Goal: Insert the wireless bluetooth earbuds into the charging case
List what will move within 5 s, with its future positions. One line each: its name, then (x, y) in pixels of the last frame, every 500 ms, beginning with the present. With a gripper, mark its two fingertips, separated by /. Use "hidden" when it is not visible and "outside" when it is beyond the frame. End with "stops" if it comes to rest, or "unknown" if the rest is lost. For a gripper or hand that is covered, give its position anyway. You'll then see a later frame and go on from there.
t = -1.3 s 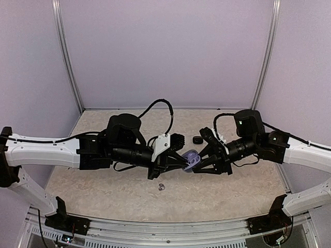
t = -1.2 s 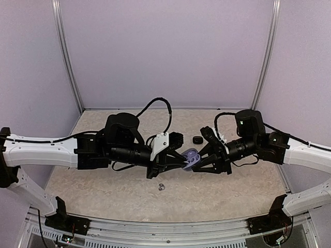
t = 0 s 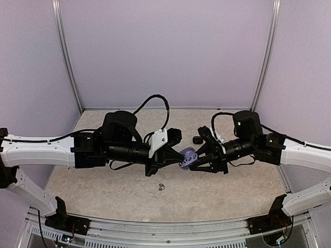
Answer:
purple charging case: (188, 158) (191, 154) (193, 151) (195, 148) stops
purple clip earbud: (184, 163) (187, 159) (190, 154) (192, 151) stops
purple clip earbud: (161, 187) (161, 187) (161, 187) (161, 186) (158, 182) (150, 171) (147, 168) (147, 168) hidden hidden (152, 160)
robot's left gripper: (183, 158)/(183, 160) (182, 157)/(183, 164) (163, 162)/(168, 168) (159, 182)/(164, 185) (153, 183)/(159, 186) (142, 167)/(148, 171) (141, 164)/(146, 165) (140, 161)/(144, 162) (146, 168)/(150, 170) (148, 170)/(150, 171) (149, 163)/(150, 164)
robot's right gripper: (190, 168)/(189, 162) (191, 165)/(190, 159) (196, 153)/(197, 149) (196, 155)/(198, 151) stops

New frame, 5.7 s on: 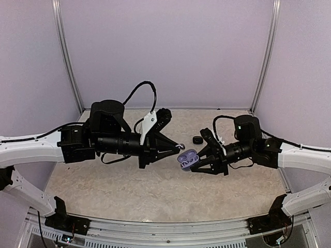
purple clip earbud: (180, 147) (188, 158) (190, 160) (191, 161) (190, 160) (191, 160) (191, 160) (192, 162) (192, 161) (191, 160) hidden
robot's left gripper: (178, 148)/(179, 150) (185, 159)/(186, 162) (188, 161)/(189, 163) (188, 160)/(189, 165) (188, 158)/(189, 166) (186, 154)/(188, 161) (186, 156)/(187, 159) (188, 161)/(188, 162) (188, 158)/(189, 165) (167, 137)/(173, 160) (180, 158)/(182, 185)

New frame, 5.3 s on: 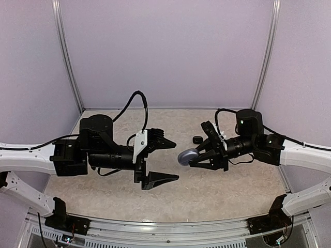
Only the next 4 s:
purple charging case: (188, 157) (192, 146) (202, 150) stops
robot's left gripper: (175, 146)/(178, 178) (157, 126)/(171, 150) (139, 112)/(157, 119) (132, 119)/(150, 124) (129, 119)/(148, 122) (126, 114)/(145, 115) (115, 100)/(135, 98) (119, 122)/(138, 121) (119, 139)/(137, 138)
robot's right gripper: (190, 163)/(189, 157) (193, 151)/(193, 147) (201, 152)/(203, 153) (198, 149)/(200, 150) (197, 149)/(202, 151) (204, 144)/(212, 148) (215, 118)/(226, 118) (219, 129)/(231, 128) (221, 141)/(232, 140)

